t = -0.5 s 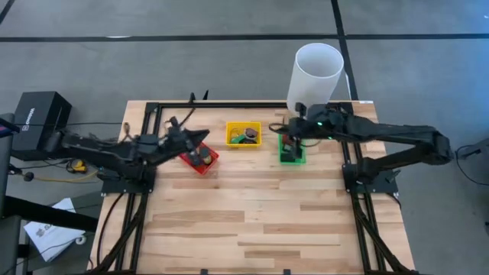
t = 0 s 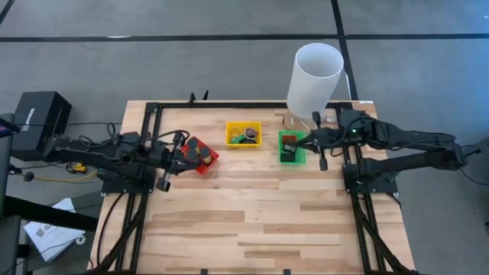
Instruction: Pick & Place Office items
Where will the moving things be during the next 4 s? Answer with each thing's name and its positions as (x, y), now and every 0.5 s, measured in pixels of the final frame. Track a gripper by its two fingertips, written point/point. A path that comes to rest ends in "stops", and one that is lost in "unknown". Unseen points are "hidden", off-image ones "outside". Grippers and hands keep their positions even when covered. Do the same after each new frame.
robot's left gripper: (198, 166)/(198, 166) (197, 162)/(197, 162) (198, 157)/(198, 157) (184, 160)/(184, 160) (180, 166)/(180, 166) (191, 171)/(191, 171) (187, 173)/(187, 173) (190, 173)/(190, 173) (192, 172)/(192, 172)
robot's right gripper: (292, 145)/(292, 145) (298, 152)/(298, 152) (308, 154)/(308, 154) (315, 158)/(315, 158) (310, 162)/(310, 162) stops

